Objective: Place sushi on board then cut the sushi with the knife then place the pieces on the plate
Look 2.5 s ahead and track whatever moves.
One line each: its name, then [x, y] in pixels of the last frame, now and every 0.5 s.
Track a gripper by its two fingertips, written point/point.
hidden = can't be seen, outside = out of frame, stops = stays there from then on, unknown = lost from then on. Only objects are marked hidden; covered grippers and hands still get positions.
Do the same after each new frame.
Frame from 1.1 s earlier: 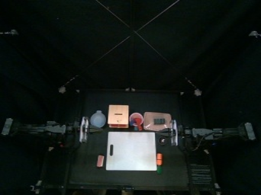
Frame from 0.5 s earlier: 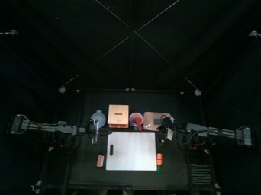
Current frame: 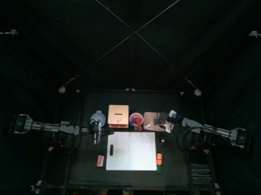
dark green sushi roll: [159, 121] [159, 121] [159, 121] [157, 125] [153, 131] [148, 137]
right gripper: [155, 120]/[154, 122] [156, 115]/[154, 124] [157, 117]/[156, 124] [154, 122]/[154, 127] [150, 128]/[151, 134] [145, 135]/[147, 140]

